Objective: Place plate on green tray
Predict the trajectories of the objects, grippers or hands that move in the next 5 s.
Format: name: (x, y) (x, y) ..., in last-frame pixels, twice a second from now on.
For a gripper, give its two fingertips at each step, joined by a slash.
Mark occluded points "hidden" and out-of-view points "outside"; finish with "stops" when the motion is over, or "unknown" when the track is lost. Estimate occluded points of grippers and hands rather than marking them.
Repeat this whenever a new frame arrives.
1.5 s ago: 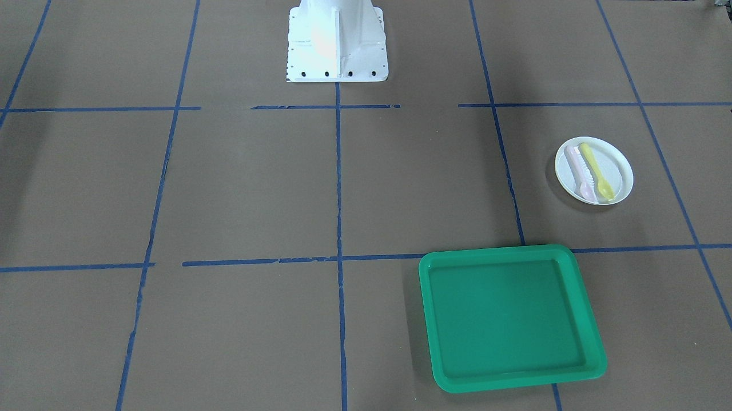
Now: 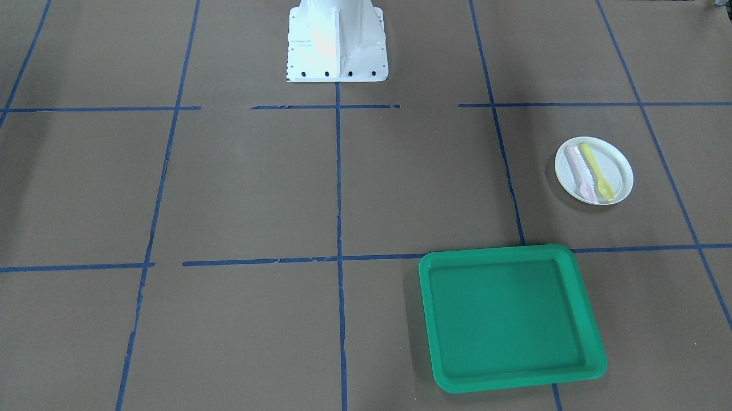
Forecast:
white round plate: (594, 171) (594, 171) (594, 171) (594, 171) (594, 171) (594, 171) (594, 171) (596, 175) (596, 177) (586, 179) (571, 184)
yellow plastic spoon: (597, 171) (597, 171) (597, 171) (597, 171) (597, 171) (597, 171) (597, 171) (599, 175) (599, 178) (588, 181) (572, 185)
pink plastic spoon: (580, 174) (580, 174) (580, 174) (580, 174) (580, 174) (580, 174) (580, 174) (586, 179) (588, 183) (577, 185) (560, 190)
black robot gripper: outside outside outside (700, 157)/(731, 154) (673, 163)/(704, 161) (645, 170)/(677, 167) (627, 173)/(653, 171) (624, 173)/(635, 173) (626, 172)/(630, 173) (619, 174)/(622, 175) (607, 178)/(611, 180)

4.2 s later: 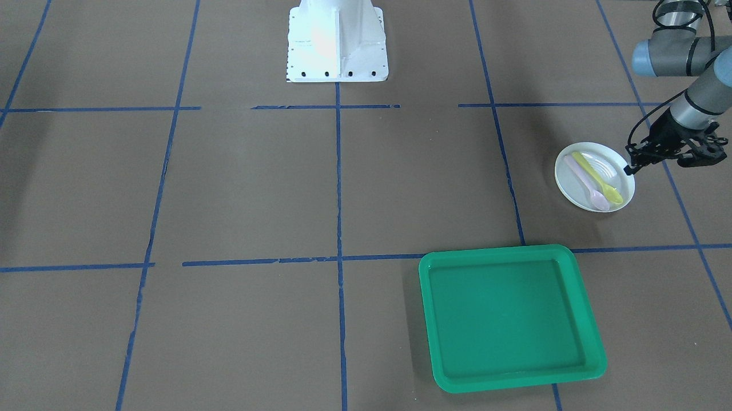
white round plate: (595, 177) (580, 181) (565, 185) (552, 209) (540, 247) (529, 285) (518, 294) (507, 297) (501, 300) stops
yellow plastic spoon: (598, 178) (581, 183) (564, 187) (551, 211) (539, 249) (528, 287) (518, 296) (507, 299) (501, 301) stops
pink plastic spoon: (587, 183) (570, 187) (553, 192) (539, 215) (526, 254) (513, 292) (503, 300) (493, 303) (487, 305) stops
black robot gripper: (626, 171)/(629, 172) (614, 175)/(617, 177) (602, 180)/(606, 182) (592, 204)/(596, 206) (583, 244)/(587, 247) (574, 285)/(578, 287) (563, 293)/(567, 296) (551, 296)/(555, 299) (557, 293)/(568, 297) (591, 279)/(619, 285) (626, 266)/(670, 273)

